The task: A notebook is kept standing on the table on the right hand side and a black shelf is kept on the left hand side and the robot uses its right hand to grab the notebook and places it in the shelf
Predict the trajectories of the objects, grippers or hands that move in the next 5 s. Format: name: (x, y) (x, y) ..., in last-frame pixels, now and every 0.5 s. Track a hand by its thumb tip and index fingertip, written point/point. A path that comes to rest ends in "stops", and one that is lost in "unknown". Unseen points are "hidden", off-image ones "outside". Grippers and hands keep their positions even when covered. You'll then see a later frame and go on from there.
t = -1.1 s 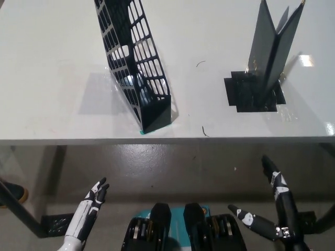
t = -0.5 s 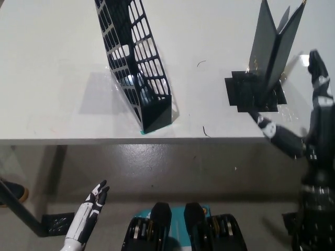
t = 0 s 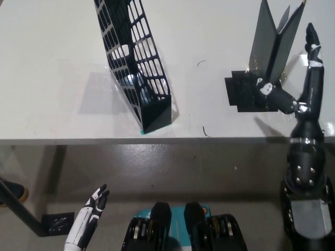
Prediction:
black notebook with gold lettering: (273, 49) (273, 49) (268, 45) (260, 61) (266, 38) (268, 20) (233, 8) (186, 5) (166, 10) (159, 20) (143, 19)
left robot hand: (105, 185)/(109, 191) (105, 187)/(108, 193) (106, 189)/(109, 195) (106, 188)/(109, 195) (105, 188)/(109, 195) (106, 189)/(109, 195) (106, 189)/(109, 196) (106, 190)/(109, 197) (106, 193)/(108, 200) stops
right robot hand: (250, 75)/(310, 24) (241, 61)/(292, 25) (244, 36)/(285, 25) (273, 45)/(287, 39) (280, 23)/(298, 18) (277, 8)/(304, 5) (242, 0)/(272, 0) (196, 0)/(219, 0) (164, 0)/(188, 0) (146, 0)/(175, 0) (129, 0)/(157, 0)

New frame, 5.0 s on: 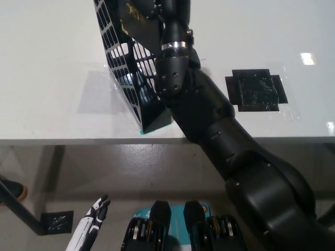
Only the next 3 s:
black notebook with gold lettering: (143, 19) (133, 43) (132, 55) stops
right robot hand: (129, 0)/(157, 0) (112, 12)/(145, 0) (111, 21)/(147, 0) (143, 30)/(188, 0) (194, 59)/(248, 13) (230, 138)/(279, 79) (227, 194)/(268, 140)

